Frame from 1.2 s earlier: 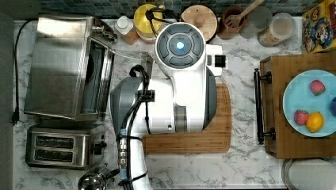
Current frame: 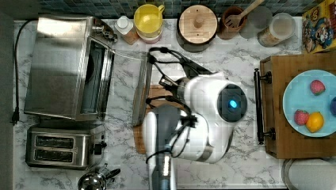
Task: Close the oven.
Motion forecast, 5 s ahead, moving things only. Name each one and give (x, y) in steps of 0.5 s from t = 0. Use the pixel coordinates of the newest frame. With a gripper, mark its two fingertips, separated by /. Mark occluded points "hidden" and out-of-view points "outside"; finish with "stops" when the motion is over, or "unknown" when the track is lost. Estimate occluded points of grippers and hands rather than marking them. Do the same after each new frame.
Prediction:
gripper: (176, 87)/(172, 84) (184, 94)/(180, 92) (173, 87)/(170, 86) (161, 94)/(158, 93) (158, 92)/(155, 91) (156, 90)/(152, 89) (153, 86)/(150, 85) (154, 88)/(150, 86) (153, 89)/(149, 88) (148, 88)/(145, 87) (140, 85)/(136, 84)

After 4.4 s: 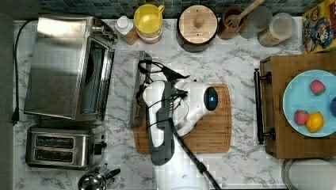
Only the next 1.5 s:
gripper: (149, 88)/(146, 87) (141, 86)/(137, 84) (144, 84)/(140, 82) (144, 84)/(140, 83)

